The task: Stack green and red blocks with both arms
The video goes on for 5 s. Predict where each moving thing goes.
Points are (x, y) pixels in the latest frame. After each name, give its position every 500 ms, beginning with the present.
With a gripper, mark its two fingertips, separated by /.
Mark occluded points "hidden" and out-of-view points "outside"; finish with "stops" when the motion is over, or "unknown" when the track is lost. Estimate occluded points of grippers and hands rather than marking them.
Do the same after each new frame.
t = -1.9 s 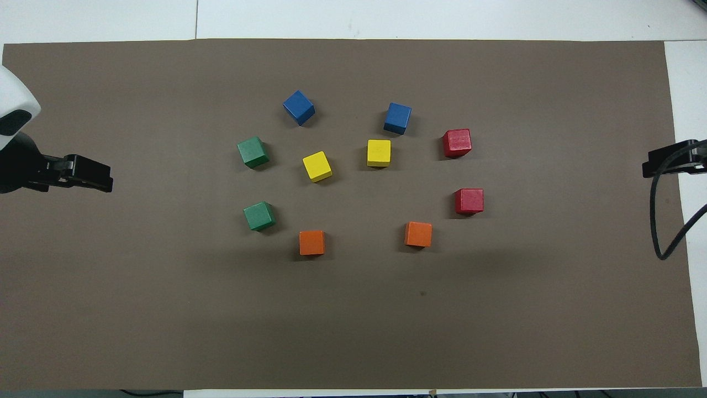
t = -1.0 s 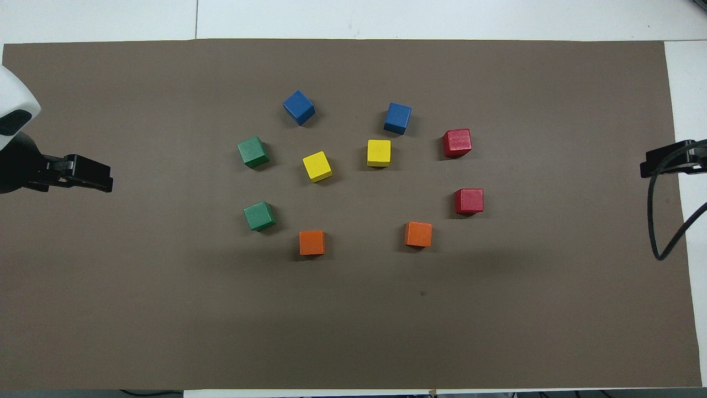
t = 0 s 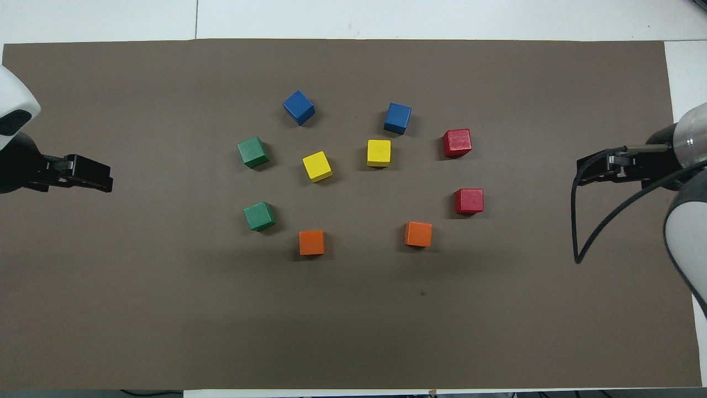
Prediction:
green block: (260, 216) (260, 216) (260, 216) (260, 216) (260, 216) (260, 216) (260, 216) (260, 216) hidden hidden (239, 207)
red block: (470, 201) (470, 201) (470, 201) (470, 201) (470, 201) (470, 201) (470, 201) (477, 197) (522, 182) (577, 173) (572, 174)
robot's left gripper: (105, 184)/(45, 184) (106, 184)/(46, 184) (112, 179)/(52, 181) (182, 179)/(130, 187) (247, 186)/(203, 198) (272, 194)/(233, 210) (273, 201)/(236, 217) (277, 208)/(241, 223) (284, 211)/(248, 226) (281, 210)/(248, 224) (263, 208)/(242, 215)
robot's right gripper: (624, 180)/(567, 176) (551, 175)/(501, 172) (521, 179)/(476, 177) (504, 187)/(462, 186) (496, 190)/(455, 190) (493, 193)/(454, 192) (489, 197)/(451, 195) (480, 201)/(458, 199) (548, 175)/(525, 174) (588, 170)/(565, 171) (582, 171)/(560, 172)

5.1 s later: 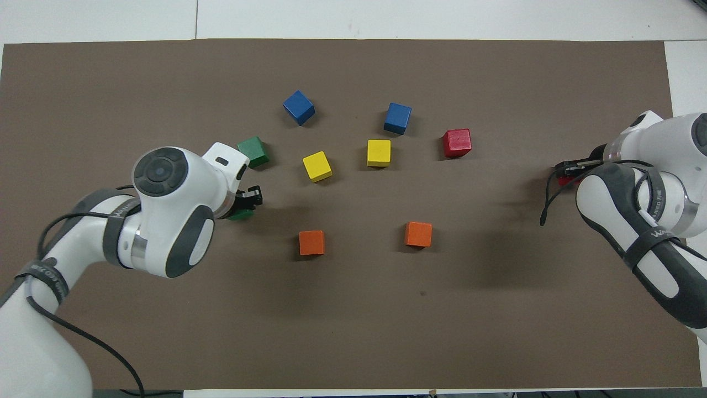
green block: (239, 207) (159, 183) (130, 177) (133, 176) (135, 177) (136, 179) (137, 180) (140, 182) stops
red block: (457, 143) (457, 143) (457, 143) (457, 143) (457, 143) (457, 143) (457, 143) (457, 143) hidden hidden (542, 137)
robot's left gripper: (255, 205)/(233, 212) (167, 181)/(143, 184) (148, 175)/(125, 177) (148, 174)/(125, 175) (148, 177)/(125, 177) (149, 178)/(126, 179) (148, 180)/(126, 182) (153, 181)/(131, 184) (155, 182)/(133, 185) (158, 174)/(120, 179) (191, 129)/(152, 139)
robot's right gripper: (581, 171)/(560, 173) (583, 174)/(561, 176) (588, 160)/(550, 165) (587, 138)/(543, 143) (543, 135)/(498, 140) (507, 133)/(465, 136) (483, 134)/(443, 138) (482, 134)/(443, 137) (476, 139)/(439, 142) (469, 143)/(447, 145) (549, 134)/(524, 137)

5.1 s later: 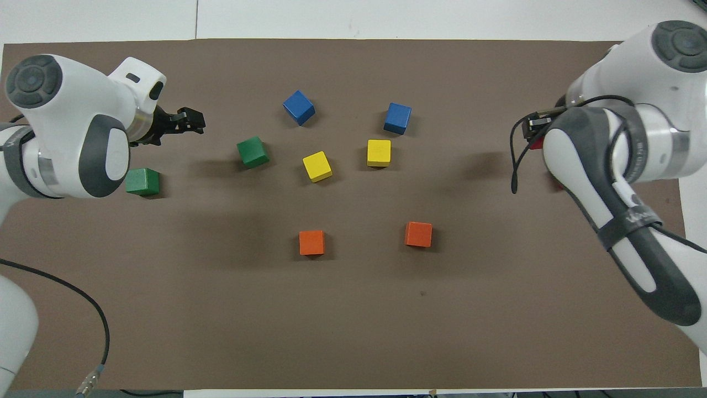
green block: (253, 153) (253, 153) (253, 153) (253, 153) (253, 153) (253, 153) (254, 153) (251, 153) (211, 151) (139, 154) (120, 160)
red block: (542, 137) (582, 147) (589, 157) (594, 166) (592, 166) (589, 166) stops
robot's left gripper: (215, 126)/(176, 137) (259, 131)/(222, 145) (267, 137)/(232, 153) (265, 140)/(229, 155) (266, 139)/(231, 155) (271, 139)/(237, 156) (273, 143)/(239, 159) (258, 145)/(238, 154) (215, 139)/(191, 147) (148, 150)/(122, 153) (135, 156)/(110, 159)
robot's right gripper: (581, 134)/(556, 138) (596, 146)/(572, 152) (599, 163)/(576, 170) (601, 166)/(579, 174) (598, 166)/(575, 174) stops

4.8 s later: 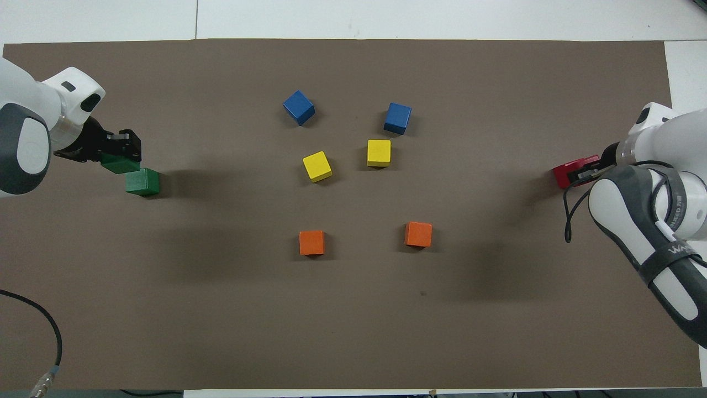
green block: (119, 159) (120, 162) (120, 169) (123, 173) (125, 176) stops
robot's left gripper: (135, 155)/(110, 159) (133, 157)/(109, 161) (135, 164)/(112, 167) (138, 170)/(114, 172) (139, 173)/(116, 175) (140, 174)/(117, 176) (140, 175)/(117, 177) (143, 174)/(112, 177) (140, 169)/(98, 173) (107, 178)/(58, 183) (81, 200)/(27, 205)
robot's right gripper: (594, 169)/(572, 176) (604, 166)/(566, 178) (612, 156)/(572, 168) (625, 142)/(577, 151) (654, 160)/(599, 166) (671, 172)/(612, 177) (678, 177)/(618, 181) (677, 178)/(618, 182) (682, 169)/(622, 173) (687, 167)/(627, 171) (692, 176)/(631, 179)

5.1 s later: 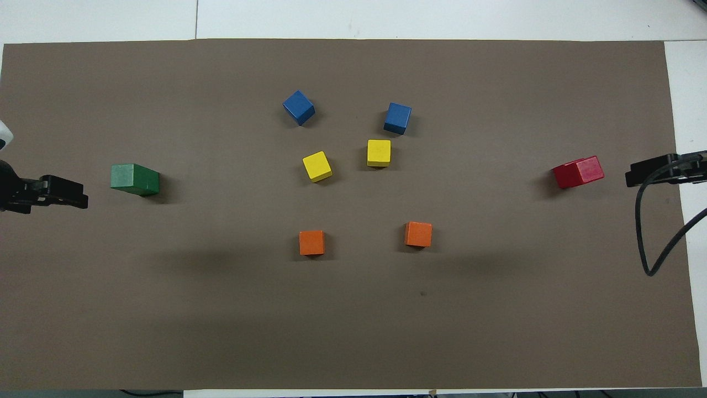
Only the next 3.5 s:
robot's left gripper: (80, 201)/(26, 206) (78, 189)/(21, 193) (88, 188)/(32, 190) (86, 188)/(31, 191) (92, 187)/(36, 188) (92, 182)/(34, 182) stops

